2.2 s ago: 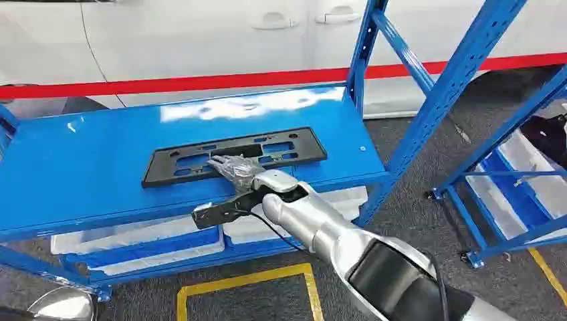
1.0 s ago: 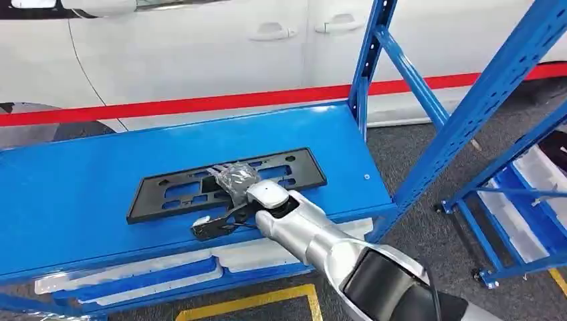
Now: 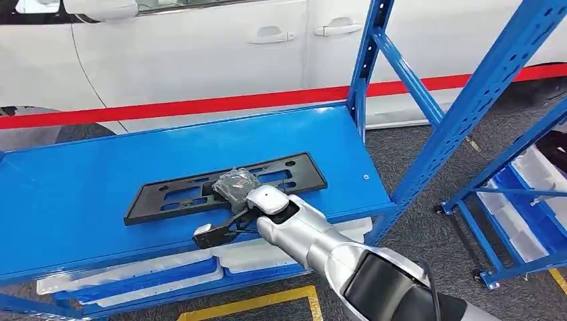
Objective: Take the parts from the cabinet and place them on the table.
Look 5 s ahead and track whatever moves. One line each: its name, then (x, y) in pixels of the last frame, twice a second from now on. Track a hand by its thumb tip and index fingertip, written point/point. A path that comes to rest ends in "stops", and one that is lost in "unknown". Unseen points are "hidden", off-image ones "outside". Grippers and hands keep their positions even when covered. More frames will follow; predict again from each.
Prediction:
black license plate holder: (227, 188) (188, 157) (170, 145) (149, 163) (138, 197) (128, 230) (121, 256) (127, 249) (132, 241) (138, 235) (143, 231)
silver robot hand: (221, 198)/(213, 184) (209, 182)/(188, 154) (209, 178)/(186, 149) (204, 192)/(175, 160) (199, 223)/(162, 196) (194, 255)/(149, 232) (193, 278)/(141, 258) (204, 266)/(157, 245) (214, 255)/(173, 232) (223, 247)/(184, 224) (228, 243)/(190, 220)

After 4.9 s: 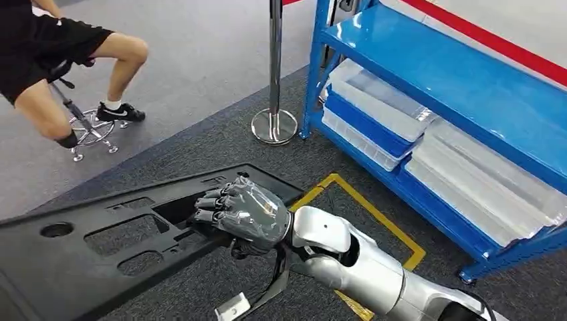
black license plate holder: (142, 231) (146, 227) (151, 221) (150, 218) (150, 219) (150, 216) (151, 212) (153, 207) (155, 194) (167, 164) (162, 173)
silver robot hand: (228, 244)/(190, 221) (229, 239)/(192, 215) (233, 237)/(197, 210) (232, 234)/(195, 206) (231, 233)/(194, 207) (231, 231)/(194, 205) (231, 228)/(194, 202) (232, 223)/(195, 197) (220, 208)/(183, 183) (195, 175)/(160, 152) (188, 180)/(152, 158)
human hand: outside outside outside outside outside (34, 15)/(43, 20) (60, 10)/(68, 15) outside (214, 6)/(218, 12) (275, 15)/(276, 23) (341, 38)/(341, 48)

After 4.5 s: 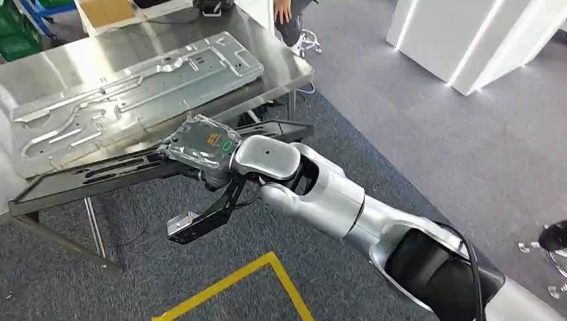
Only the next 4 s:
black license plate holder: (167, 164) (162, 173) (157, 130) (165, 44) (221, 96) (250, 143) (259, 157) (260, 162) (263, 167)
silver robot hand: (195, 175)/(160, 152) (188, 180)/(152, 158) (184, 141)/(145, 115) (191, 63)/(153, 33) (226, 106)/(206, 83) (248, 152)/(231, 134) (257, 162)/(238, 139) (257, 163)/(235, 133) (239, 170)/(218, 140)
human hand: (275, 15)/(276, 23) (341, 38)/(341, 48) (394, 58)/(393, 70) (424, 71)/(422, 84) (437, 73)/(434, 87) stops

